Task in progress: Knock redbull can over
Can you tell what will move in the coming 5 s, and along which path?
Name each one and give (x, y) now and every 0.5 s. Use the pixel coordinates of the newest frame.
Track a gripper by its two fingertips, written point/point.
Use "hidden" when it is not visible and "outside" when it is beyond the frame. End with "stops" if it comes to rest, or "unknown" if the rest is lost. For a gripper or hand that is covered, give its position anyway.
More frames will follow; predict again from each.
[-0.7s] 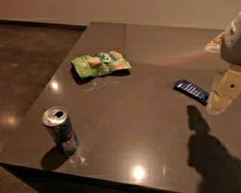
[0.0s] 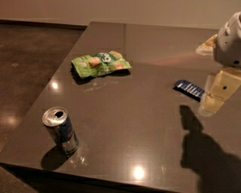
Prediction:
blue and silver Red Bull can: (61, 130) (61, 130) (61, 130) (61, 130) (61, 130) (61, 130) (61, 130) (61, 130) (61, 130) (62, 126) (74, 113)
robot gripper with yellow fingers: (204, 113)/(197, 51) (181, 122)/(176, 59) (158, 131)/(156, 67) (131, 143)/(131, 77) (108, 149)/(110, 81) (84, 158)/(87, 85) (66, 164)/(72, 89) (55, 164)/(61, 93) (48, 159)/(55, 97) (49, 139)/(53, 106) (62, 123)/(67, 94)

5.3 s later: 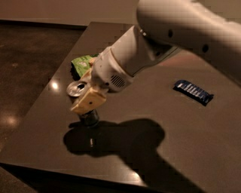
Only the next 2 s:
blue and silver Red Bull can: (83, 104) (98, 89) (108, 81) (114, 82) (119, 82)
robot gripper with yellow fingers: (73, 111)/(78, 84) (88, 96)/(91, 71) (101, 90)/(100, 67) (108, 92)/(105, 68) (114, 93)/(107, 69)

